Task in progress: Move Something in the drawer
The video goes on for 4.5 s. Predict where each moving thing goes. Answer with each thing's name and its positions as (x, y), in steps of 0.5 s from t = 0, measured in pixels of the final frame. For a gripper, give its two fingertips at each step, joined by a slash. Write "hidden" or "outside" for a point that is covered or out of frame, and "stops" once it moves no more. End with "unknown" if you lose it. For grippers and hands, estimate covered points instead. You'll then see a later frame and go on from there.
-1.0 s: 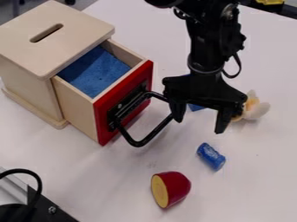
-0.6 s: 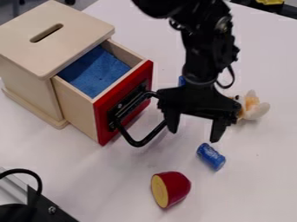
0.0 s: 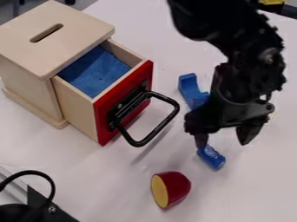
small blue can: (211, 156) (211, 156) (212, 157) (212, 154) (210, 136) (179, 91) (123, 75) (94, 70) (96, 77) (98, 81)
black gripper: (201, 148)/(244, 144) (207, 166)/(243, 152) (208, 169)/(236, 156) (207, 169)/(229, 158) (201, 152)/(225, 147) (166, 106)/(194, 104) (112, 89)/(138, 87) (85, 84)/(108, 81) (86, 88)/(110, 83) (88, 94)/(113, 85)

